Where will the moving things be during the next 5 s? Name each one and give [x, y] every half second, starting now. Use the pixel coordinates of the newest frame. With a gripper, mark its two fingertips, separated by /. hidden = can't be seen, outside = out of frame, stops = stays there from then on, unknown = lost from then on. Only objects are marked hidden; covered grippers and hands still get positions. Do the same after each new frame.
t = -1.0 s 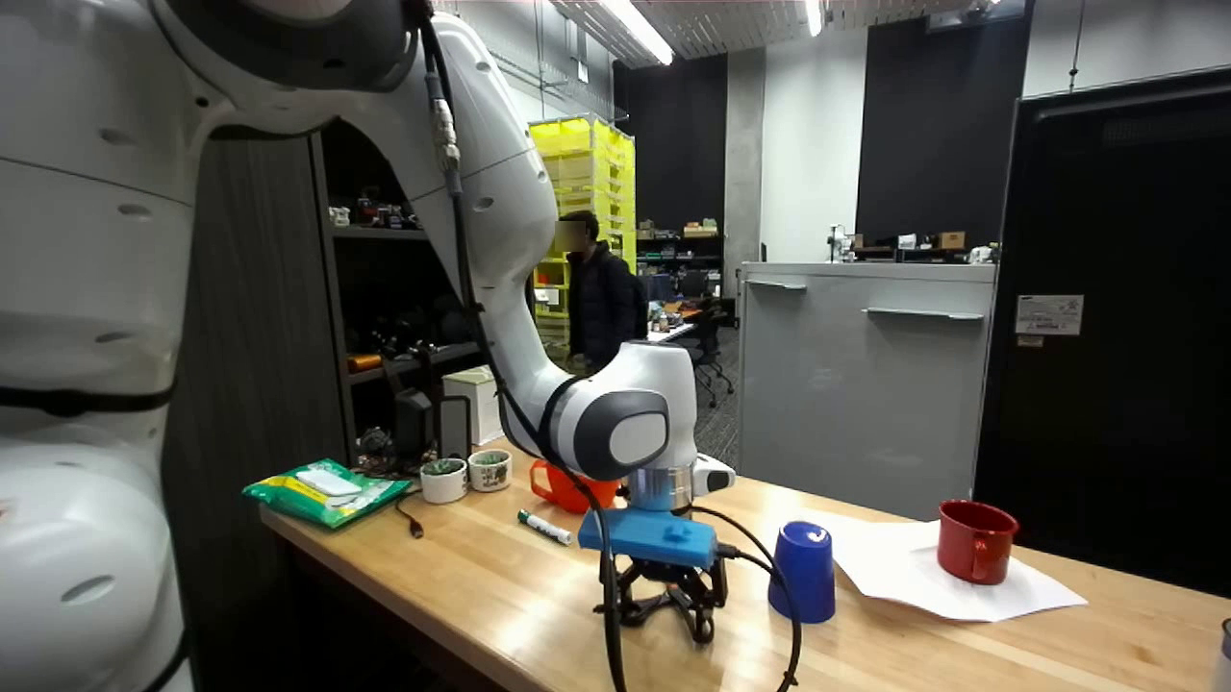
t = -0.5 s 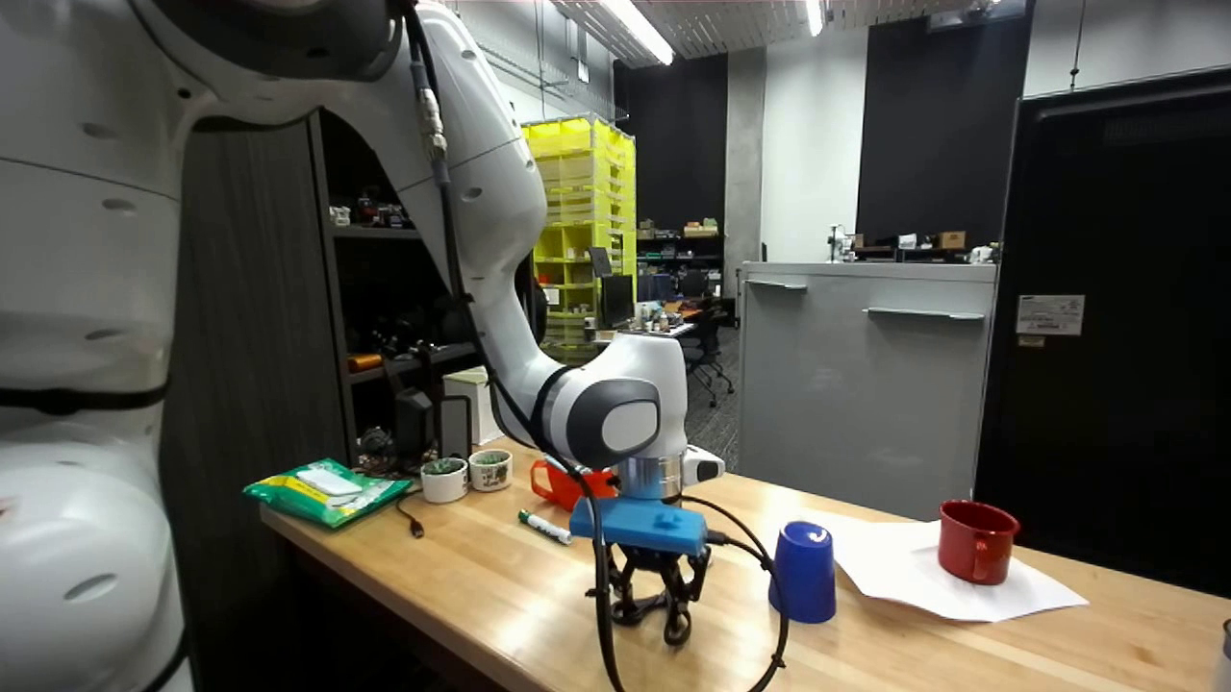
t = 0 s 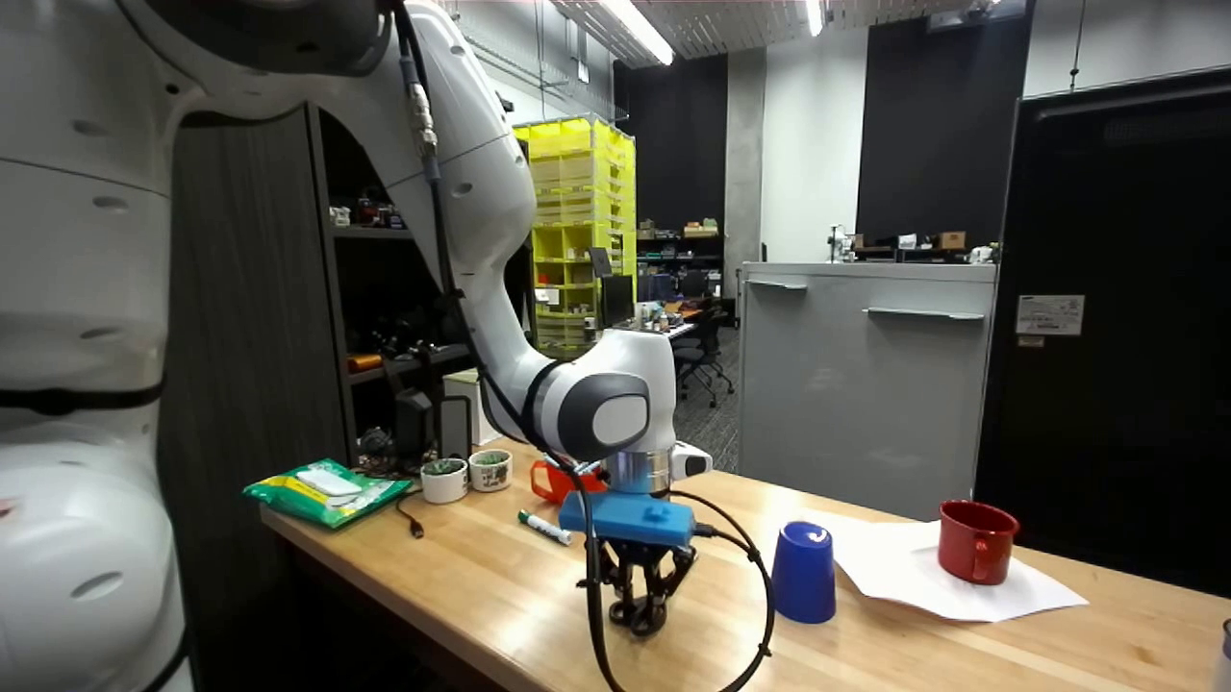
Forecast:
black-handled scissors: [650, 598] [652, 600] [651, 600] [649, 599] [648, 598] [648, 598] [648, 598] [648, 597] [649, 593] [653, 573] [650, 568]
gripper: [650, 621]/[631, 617] [667, 625]/[629, 617] [662, 623]/[630, 617] [654, 621]/[631, 617] [655, 622]/[630, 617] [649, 620]/[631, 617] [649, 620]/[631, 617] [649, 620]/[631, 616] [651, 615]/[633, 612] [658, 593]/[640, 591] [656, 586]/[635, 585]

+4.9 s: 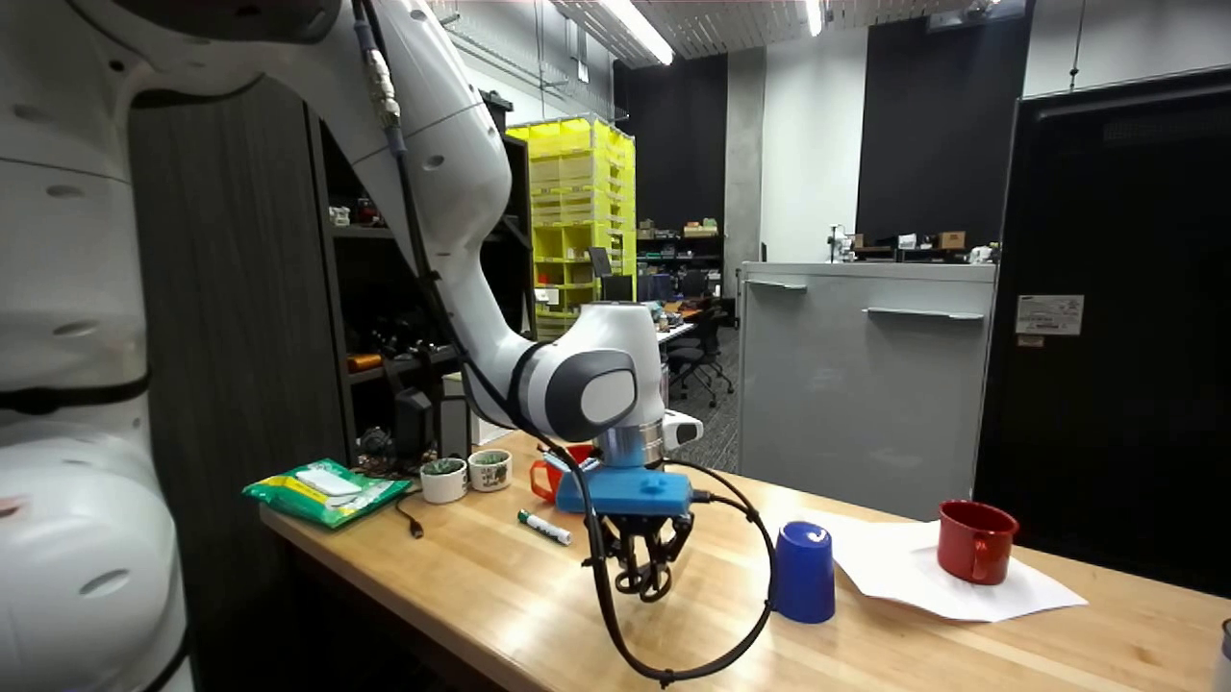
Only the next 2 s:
gripper: [656, 587]/[636, 585] [658, 583]/[626, 581] [656, 579]/[628, 577] [670, 554]/[616, 551] [658, 536]/[595, 524]

